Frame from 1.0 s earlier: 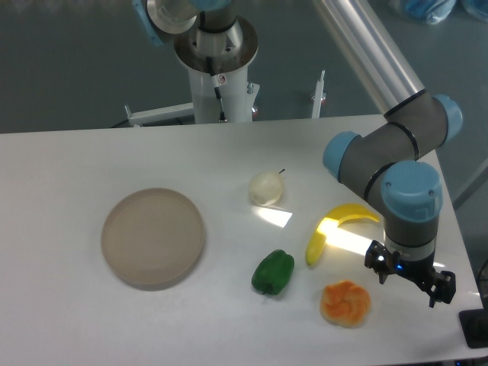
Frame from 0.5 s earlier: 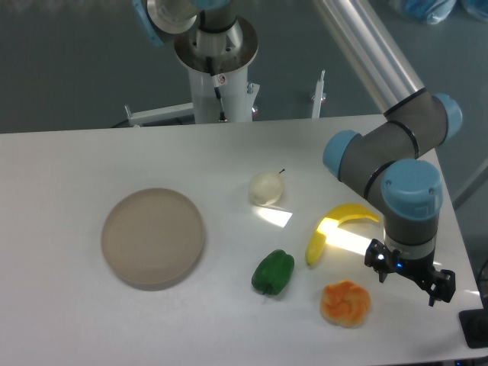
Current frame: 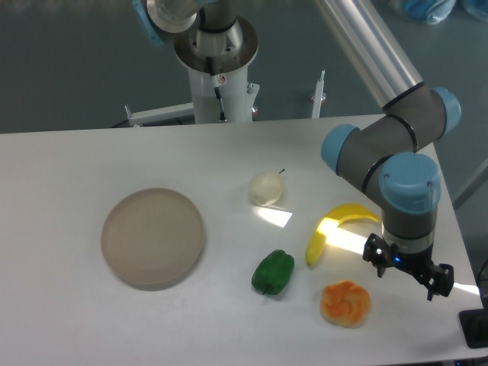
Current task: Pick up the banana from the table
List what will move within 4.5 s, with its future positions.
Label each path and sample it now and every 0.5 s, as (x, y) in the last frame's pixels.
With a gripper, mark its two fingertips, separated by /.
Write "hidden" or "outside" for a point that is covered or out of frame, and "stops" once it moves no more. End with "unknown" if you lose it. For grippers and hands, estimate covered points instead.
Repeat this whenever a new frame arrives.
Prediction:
yellow banana: (333, 222) (333, 222) (333, 222) (333, 222) (333, 222) (333, 222) (337, 220) (350, 212) (360, 202) (362, 194)
gripper: (432, 298)/(385, 276) (403, 259)/(361, 239) (372, 227)/(335, 209) (347, 235)/(312, 215) (338, 238)/(306, 215) (330, 233)/(313, 221) (330, 231)/(320, 224) (347, 227)/(335, 220) (358, 210)/(345, 202) (358, 206)/(344, 198)

